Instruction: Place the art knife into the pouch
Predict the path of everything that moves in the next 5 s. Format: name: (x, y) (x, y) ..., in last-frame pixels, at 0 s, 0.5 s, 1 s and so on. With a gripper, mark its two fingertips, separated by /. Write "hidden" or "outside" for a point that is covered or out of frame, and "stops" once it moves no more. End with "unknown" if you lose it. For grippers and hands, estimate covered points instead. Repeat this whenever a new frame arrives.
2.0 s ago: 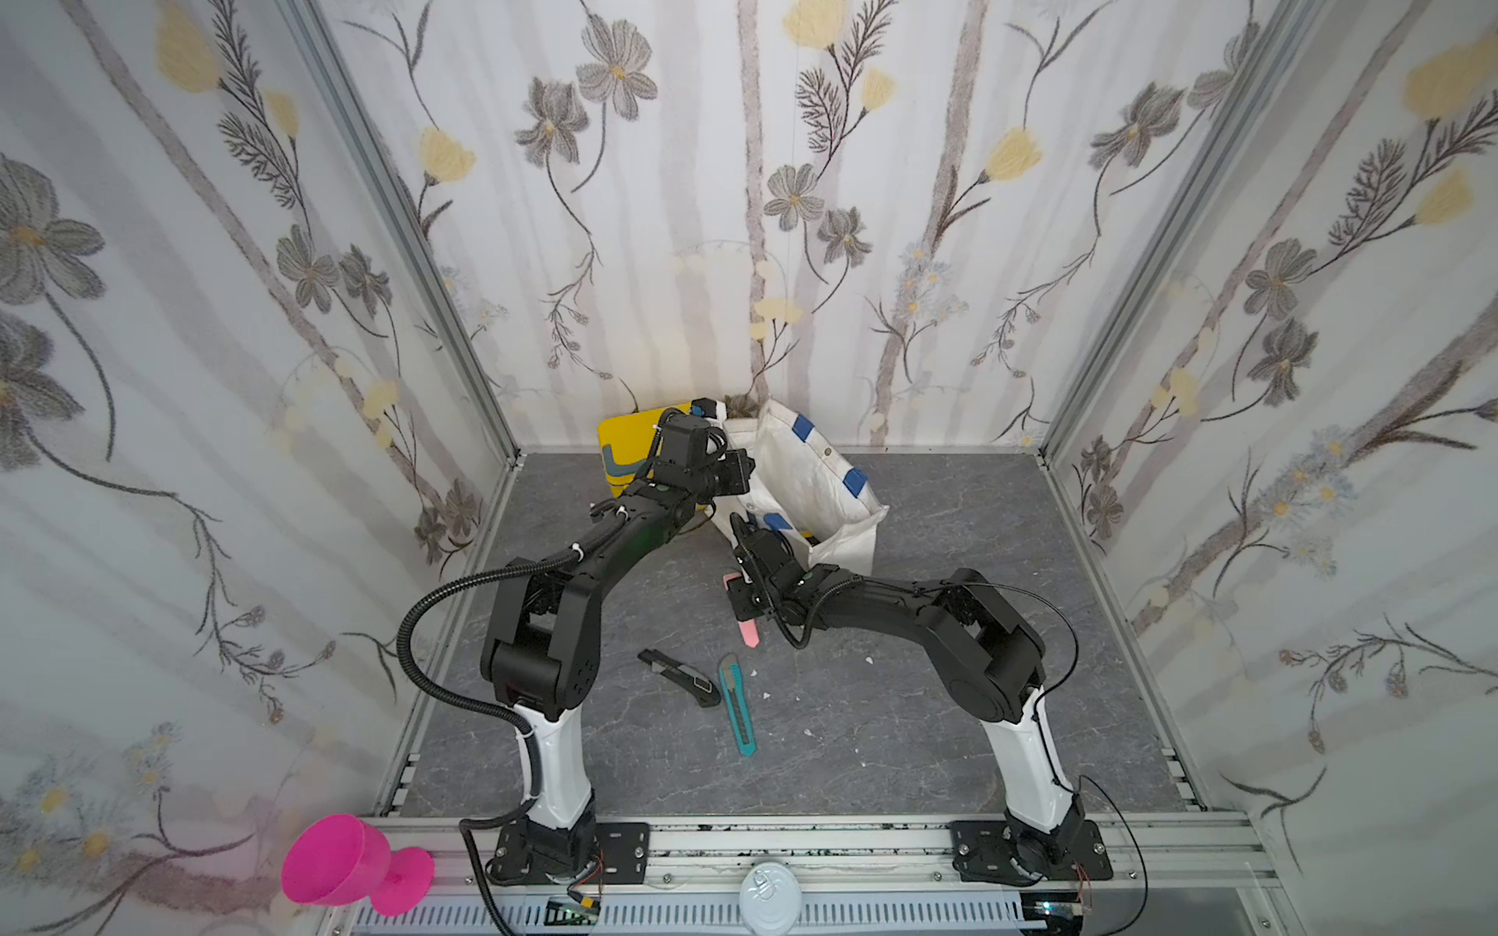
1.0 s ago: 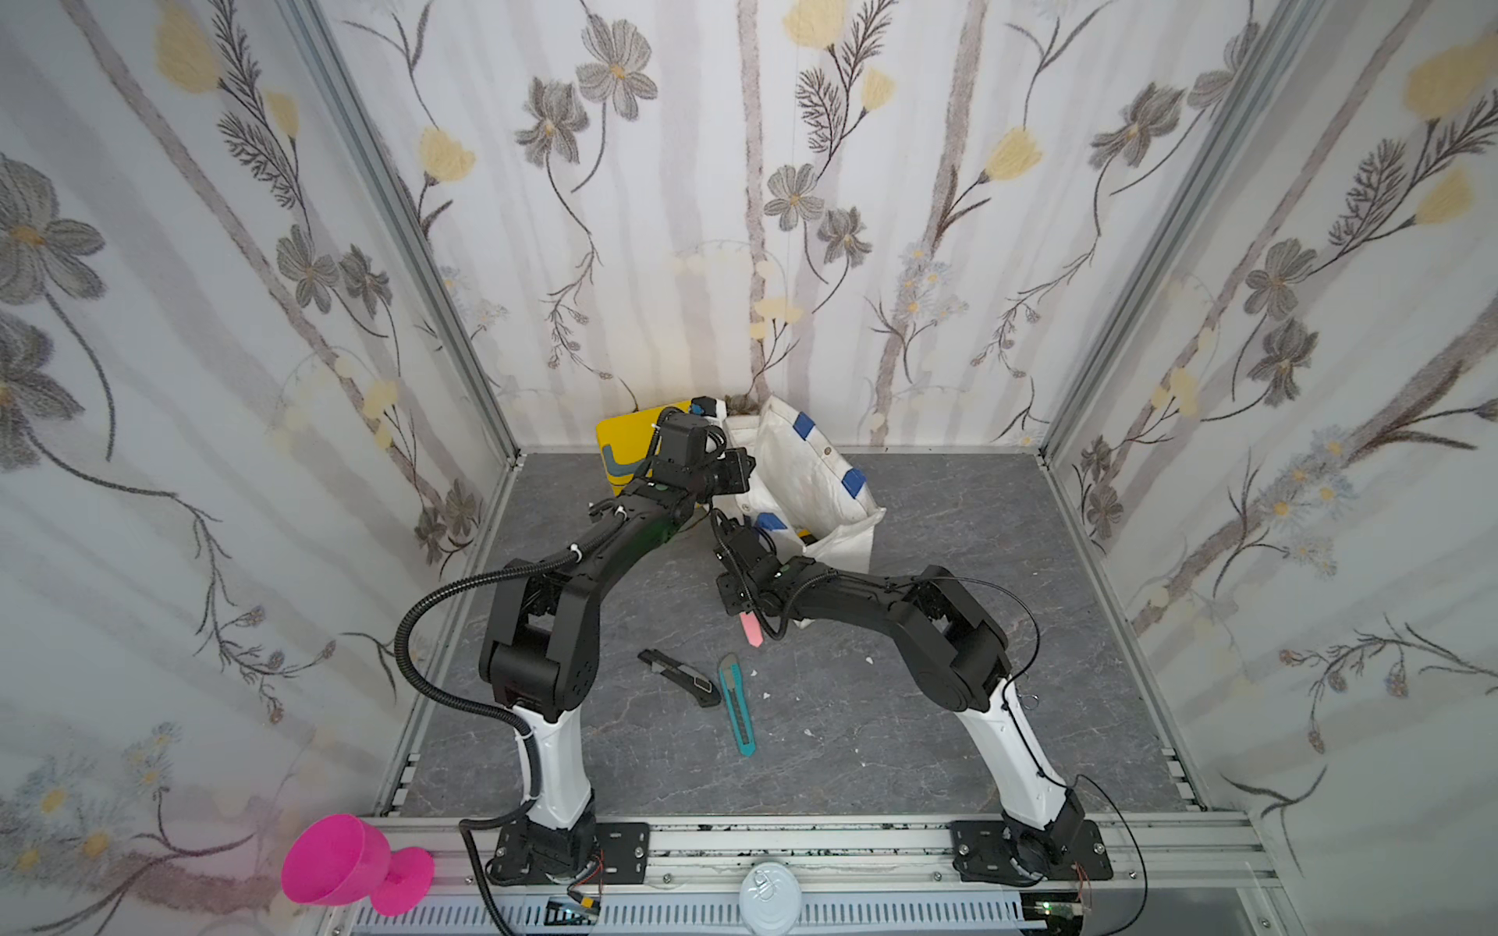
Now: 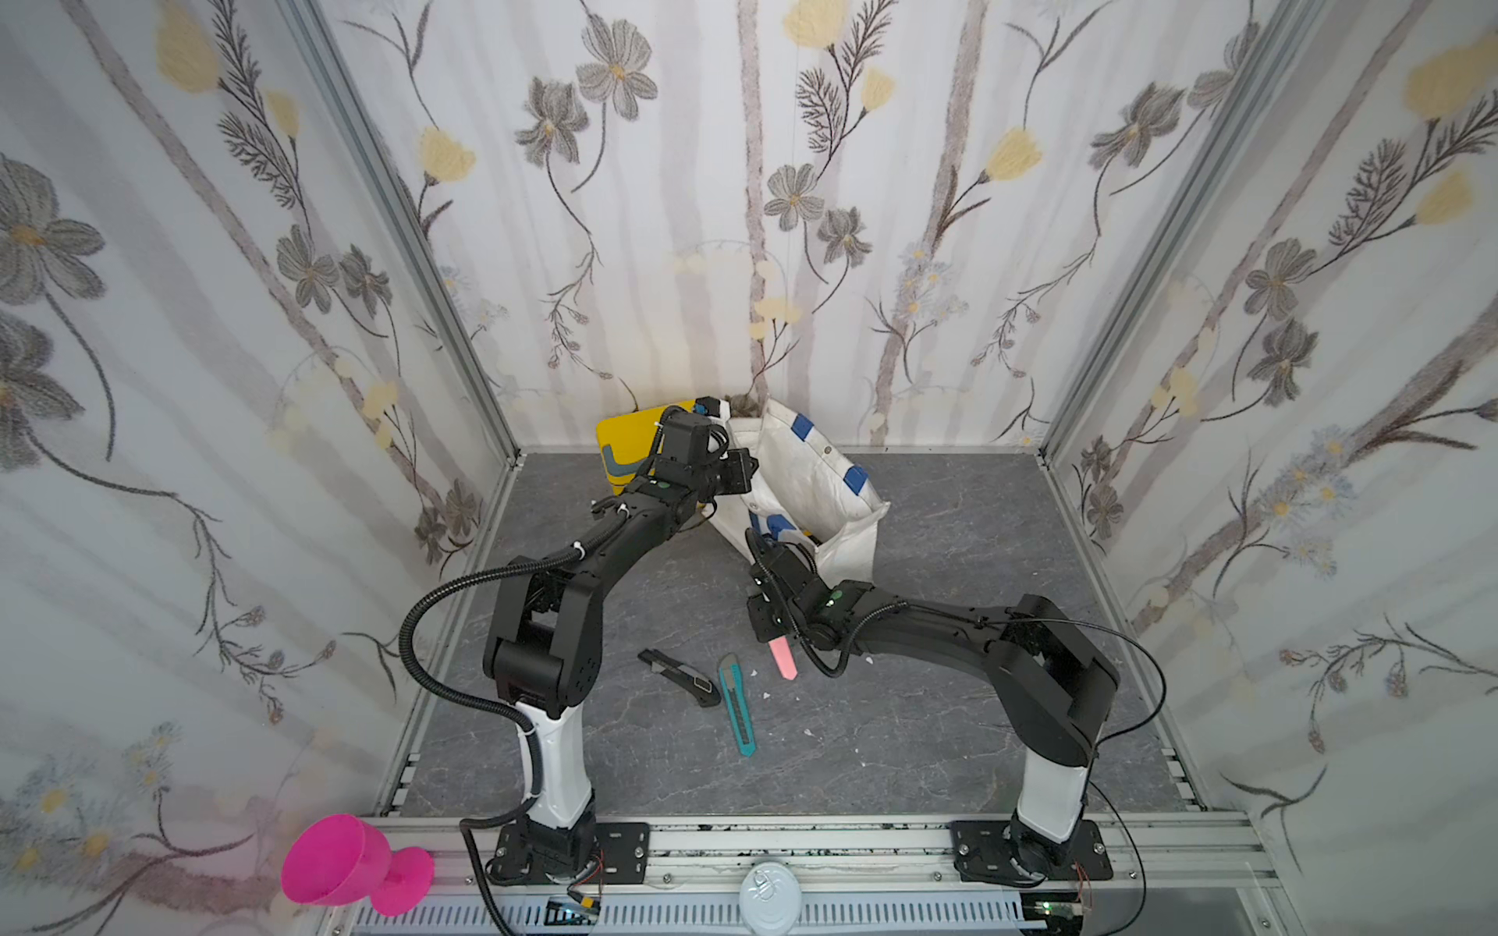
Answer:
pink art knife: (777, 639) (782, 641) (789, 607) (797, 547) (804, 512) (808, 536) hidden hidden hidden hidden hidden
white pouch with blue handles: (796, 498) (801, 505) (800, 517) (798, 532) (798, 541) (798, 540) (798, 534) (798, 529) stops
right gripper: (758, 608)/(770, 604) (761, 606)/(775, 601) (772, 571)/(787, 568) (784, 510)/(800, 507) (789, 474)/(804, 471) (786, 506)/(804, 500) (798, 558)/(832, 545) (809, 610)/(860, 589) (785, 676)/(826, 653) (745, 691)/(779, 671) (722, 695)/(753, 679)

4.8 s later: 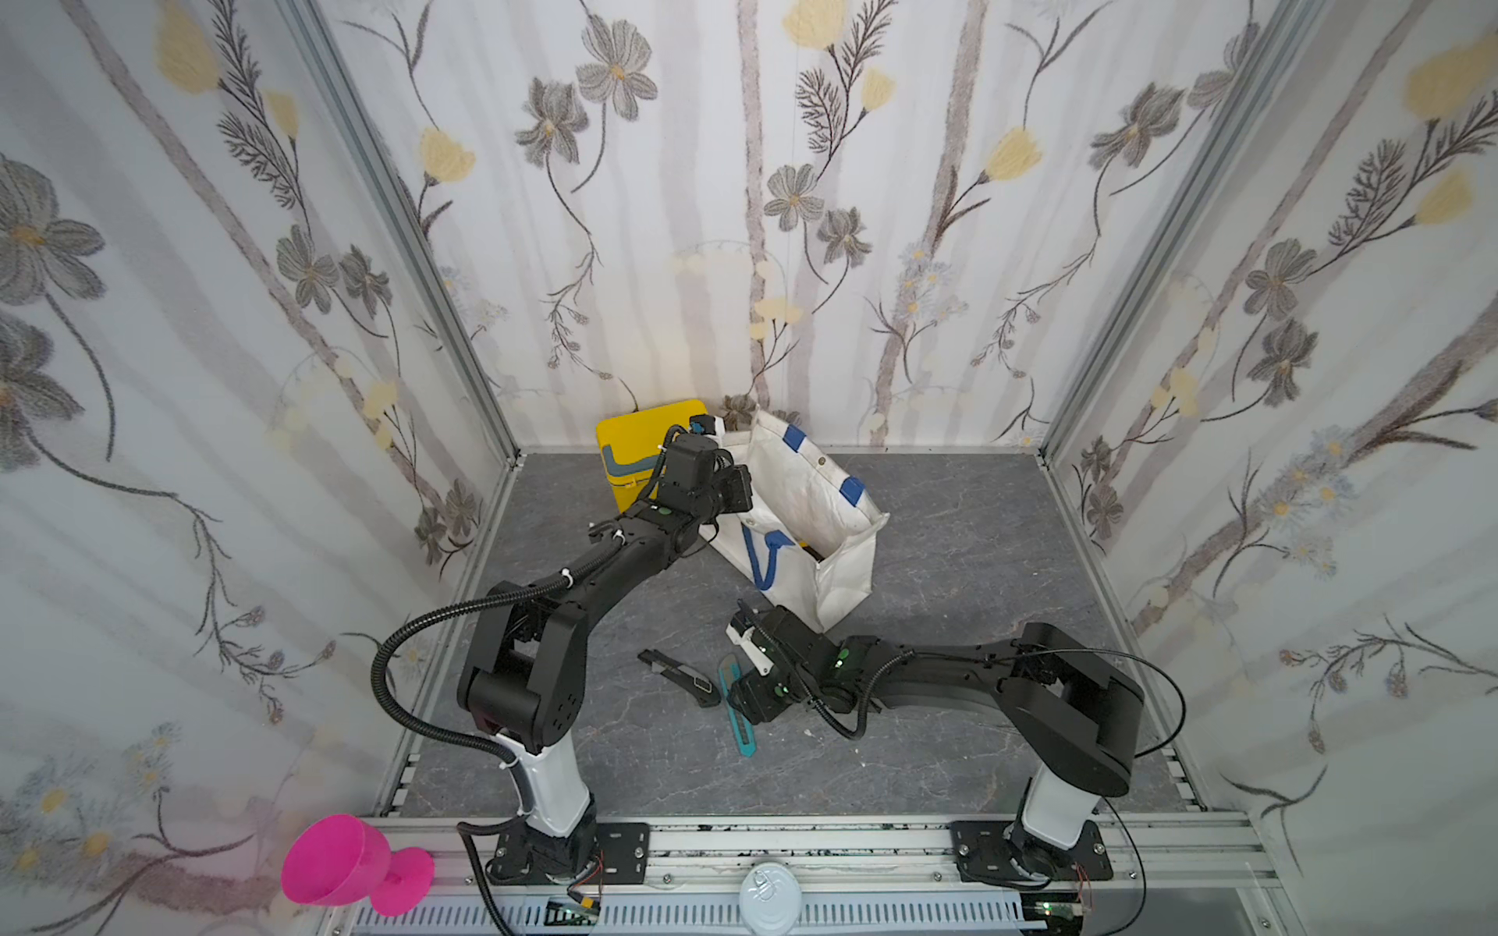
teal art knife: (737, 707) (737, 707) (743, 707) (761, 702) (777, 695) (787, 663) (803, 606) (802, 505) (793, 501) hidden hidden
right gripper: (723, 697)/(756, 679) (719, 690)/(747, 681) (732, 686)/(748, 681) (745, 682)/(760, 676) (758, 674)/(772, 667) (769, 636)/(783, 630) (786, 573)/(801, 569) (789, 470)/(806, 468) (781, 466)/(798, 464) (770, 470)/(805, 466) (786, 491)/(838, 487)

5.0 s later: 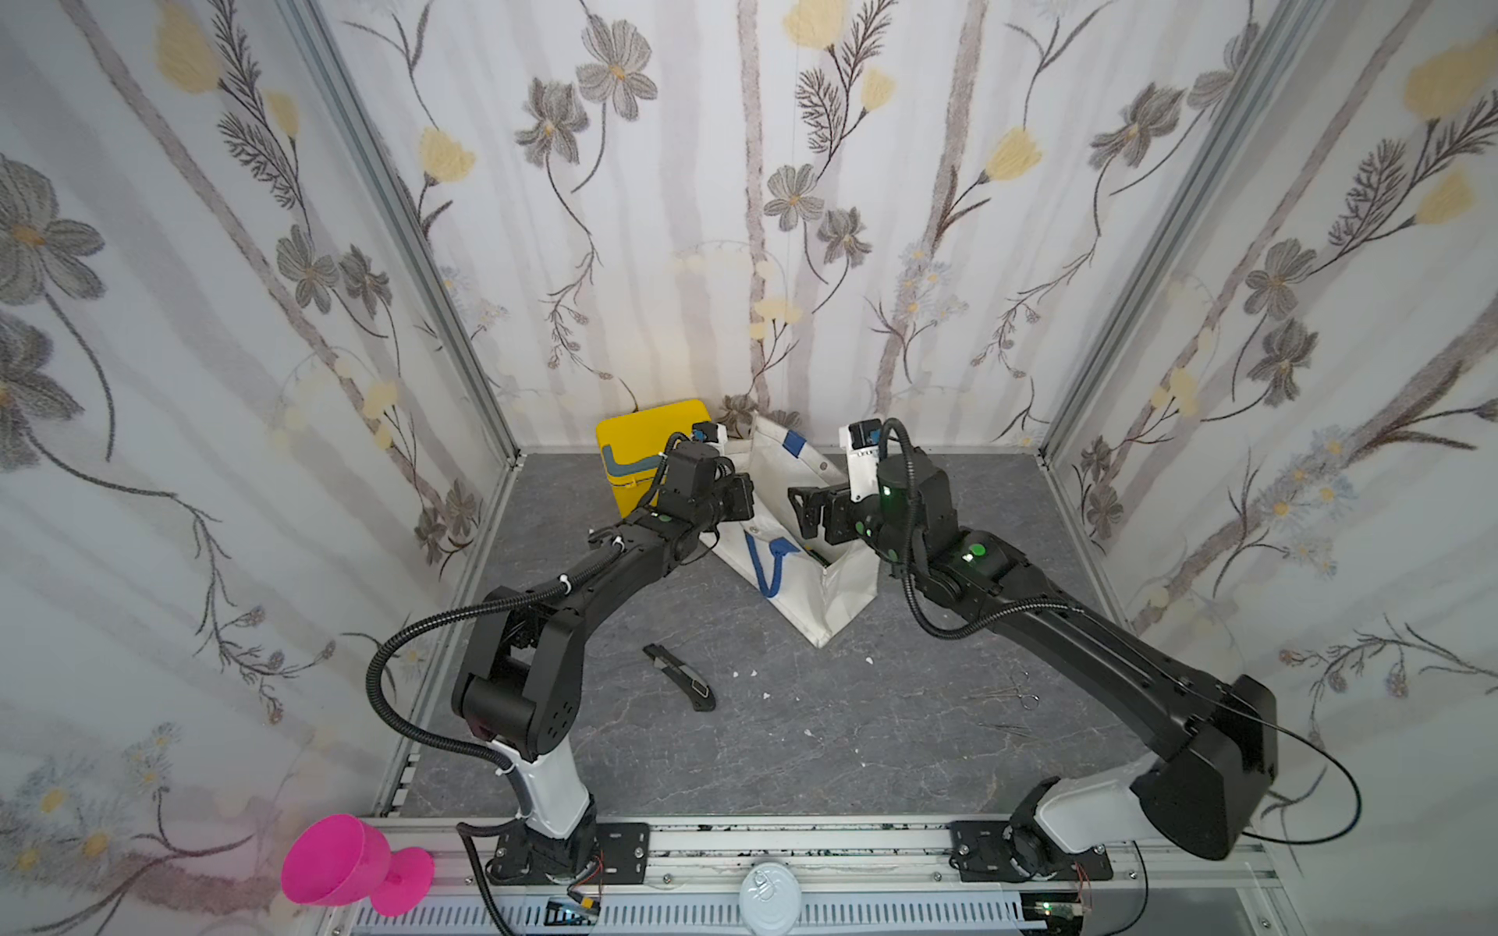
black art knife: (681, 676) (681, 676) (681, 676) (681, 676) (681, 676) (681, 676) (681, 676) (680, 676) (682, 674) (697, 669) (728, 660)
right gripper: (786, 491)/(838, 487) (775, 592)/(826, 583) (757, 662)/(798, 635) (723, 690)/(757, 663) (688, 721)/(709, 686) (688, 709)/(707, 681) (688, 700)/(705, 681) (691, 694)/(702, 678) (696, 688)/(703, 674) (709, 683)/(716, 669) (740, 676)/(747, 662)

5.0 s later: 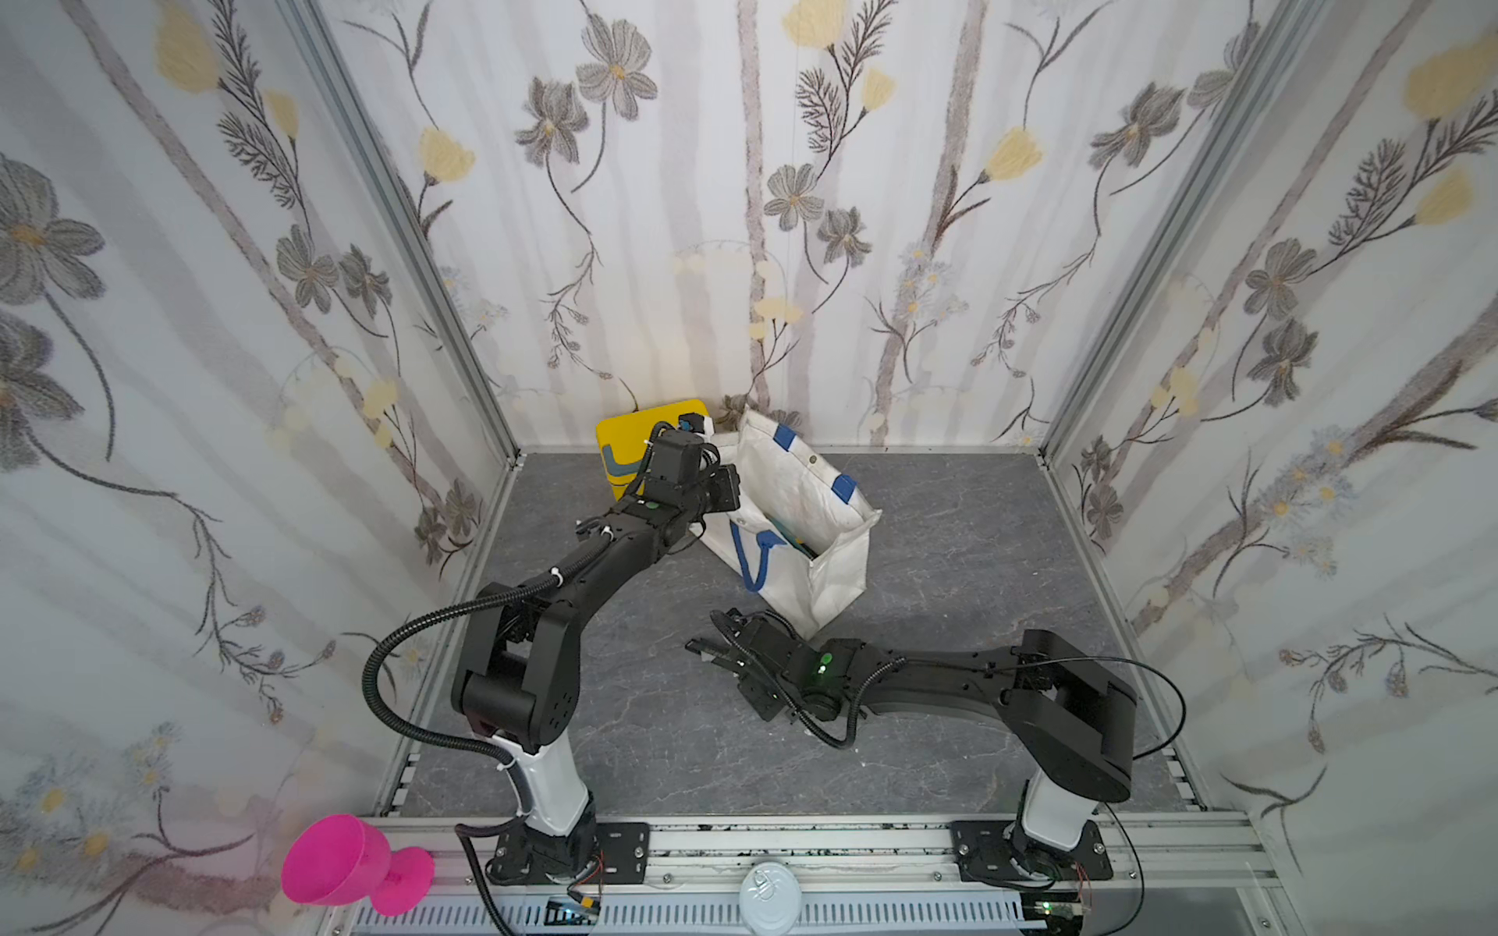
black art knife: (728, 660) (748, 618) (786, 540) (800, 498) (791, 498) hidden hidden hidden hidden hidden hidden
left gripper: (737, 480)/(740, 487) (737, 481)/(740, 488) (736, 483)/(738, 490) (735, 485)/(737, 492) (735, 487)/(737, 494) (735, 487)/(737, 494) (735, 487)/(737, 494) (736, 487)/(739, 494) (736, 487)/(738, 494) (719, 475)/(740, 480) (705, 475)/(742, 475)
right gripper: (740, 676)/(747, 662) (766, 639)/(773, 627) (802, 569)/(814, 558) (813, 528)/(827, 518) (803, 522)/(817, 512) (849, 518)/(878, 511) (895, 514)/(940, 509) (956, 542)/(1005, 550) (1012, 573)/(1056, 596) (1032, 573)/(1074, 601) (1018, 566)/(1065, 587)

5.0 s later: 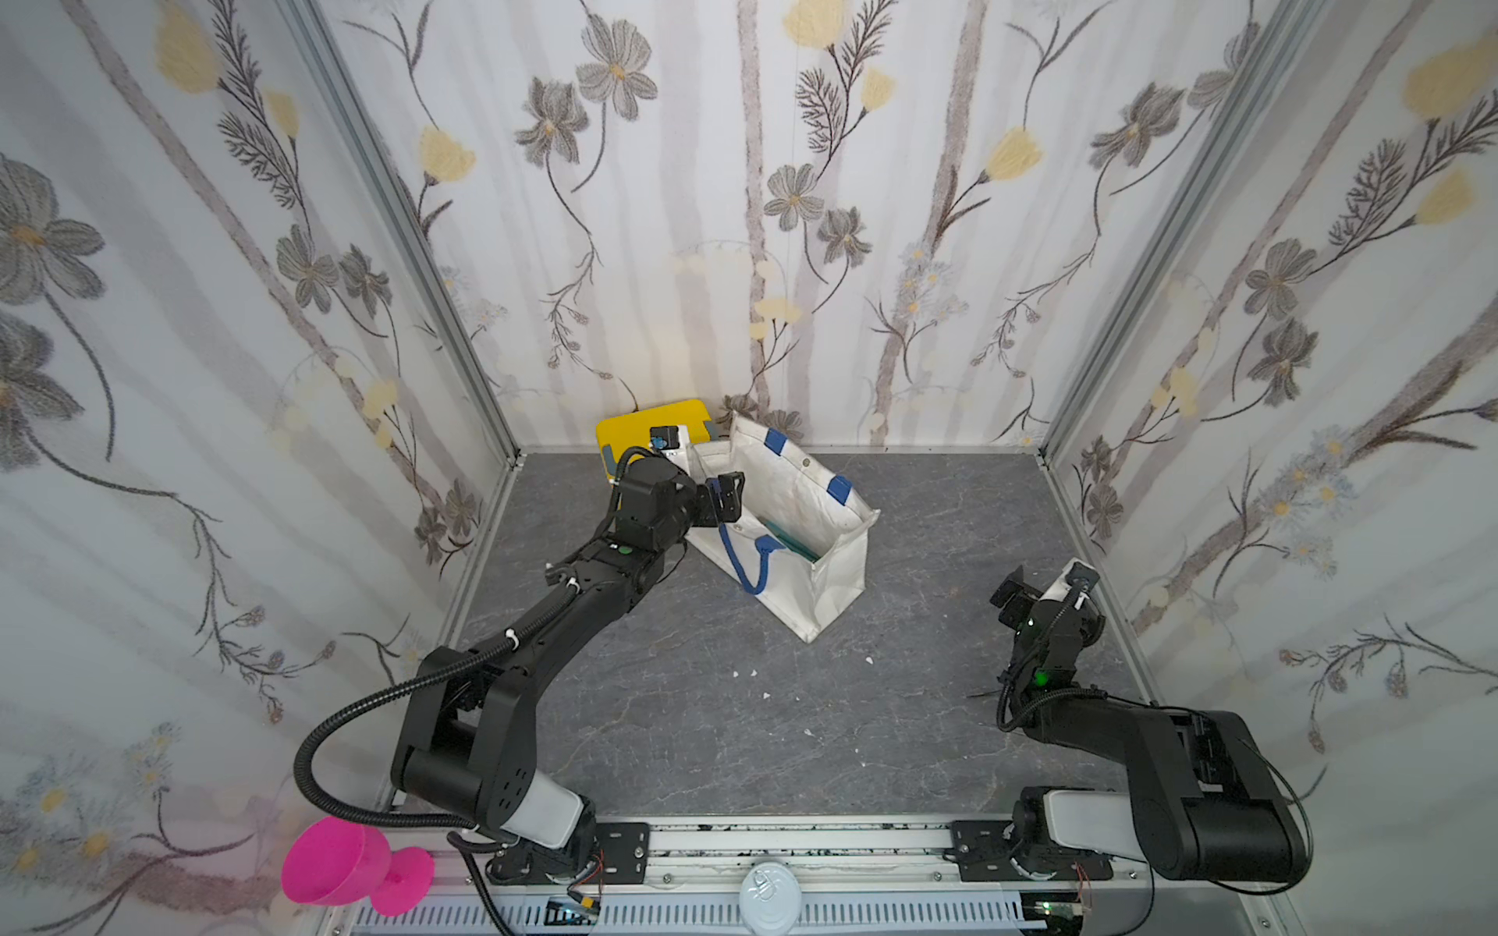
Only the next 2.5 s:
left gripper: (705, 475)/(742, 475) (599, 508)/(648, 503) (576, 546)/(628, 541) (566, 570)/(620, 565) stops
right gripper: (1018, 566)/(1065, 587) (1011, 562)/(1058, 580) (998, 565)/(1048, 577) (988, 566)/(1040, 574) (981, 563)/(1032, 568) (976, 562)/(1027, 564)

